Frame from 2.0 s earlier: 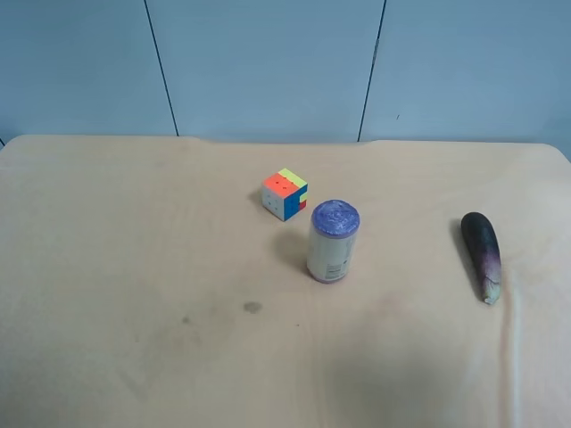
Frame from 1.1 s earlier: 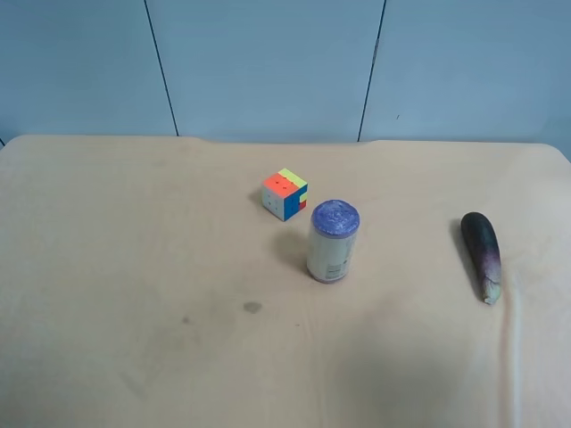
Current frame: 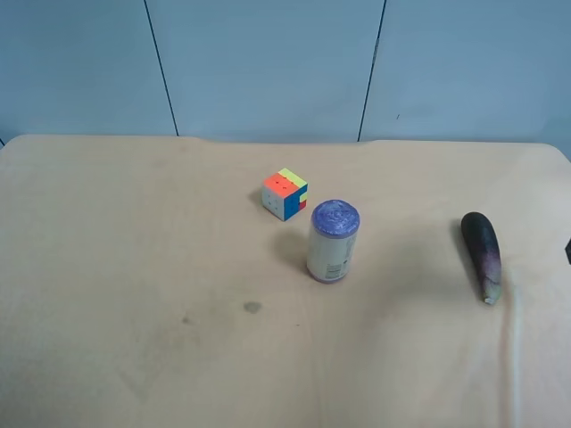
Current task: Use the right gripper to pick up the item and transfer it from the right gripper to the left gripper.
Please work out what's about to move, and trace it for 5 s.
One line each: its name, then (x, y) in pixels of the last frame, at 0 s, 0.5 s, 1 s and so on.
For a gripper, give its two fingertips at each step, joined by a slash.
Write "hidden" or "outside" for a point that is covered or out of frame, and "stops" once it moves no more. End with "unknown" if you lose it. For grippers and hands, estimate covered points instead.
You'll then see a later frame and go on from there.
right gripper: outside outside (450, 275)/(521, 268) (450, 304)/(521, 297) (459, 306)/(530, 299) (471, 302)/(530, 297) (479, 297)/(517, 292) (483, 293)/(507, 289) (480, 295)/(505, 291) (483, 294)/(507, 289) (488, 284)/(510, 279)

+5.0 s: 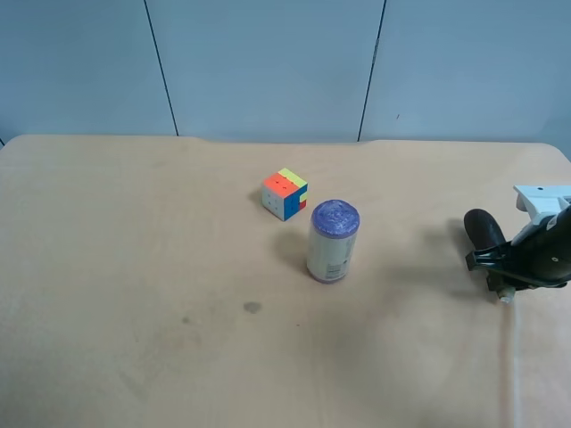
purple eggplant: (490, 251) (431, 193) (365, 123) (326, 125) (319, 146) stops
right gripper: (492, 289)/(514, 284) (446, 233)/(465, 221) (394, 164)/(411, 143) (361, 159)/(374, 136) (355, 176)/(366, 153) stops

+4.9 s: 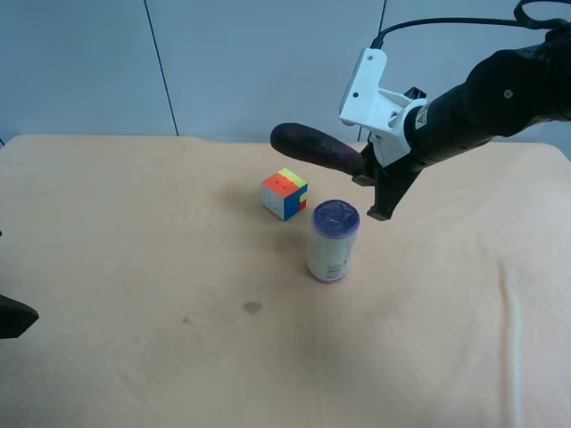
left gripper: (37, 316)/(1, 234) (75, 296)/(45, 204) (132, 228)/(110, 135) (190, 222)/(183, 112) (229, 213)/(228, 103) (263, 202)/(266, 96) (290, 193)/(292, 93) (306, 193)/(309, 95) (306, 193)/(311, 100) (306, 188)/(314, 107) (306, 177)/(311, 123)

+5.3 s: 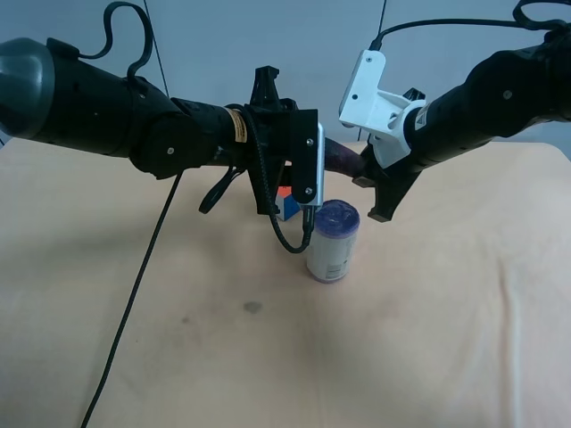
purple eggplant: (319, 153) (319, 153) (319, 153) (319, 153) (319, 151) (321, 132) (284, 101) (187, 134) (139, 181) (133, 209) (127, 238)
left gripper: (306, 169)/(310, 134) (306, 169)/(310, 134) (306, 169)/(309, 134) (307, 169)/(309, 134) (307, 167)/(309, 132) (305, 148)/(304, 113) (271, 122)/(262, 88) (183, 152)/(173, 124) (141, 192)/(132, 169) (139, 216)/(128, 196) (137, 240)/(125, 224)
right gripper: (353, 181)/(365, 158) (353, 181)/(365, 158) (353, 181)/(365, 157) (353, 179)/(365, 156) (343, 196)/(372, 140) (387, 148)/(421, 121) outside outside outside outside outside

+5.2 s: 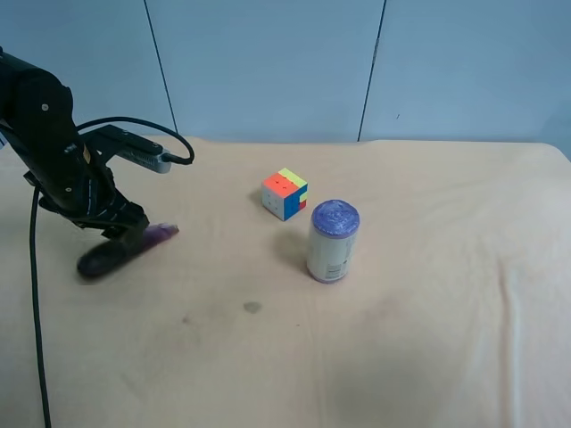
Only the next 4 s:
left gripper: (137, 250)/(123, 235) (122, 257)/(105, 238) (83, 241)/(53, 216) outside outside outside outside outside outside

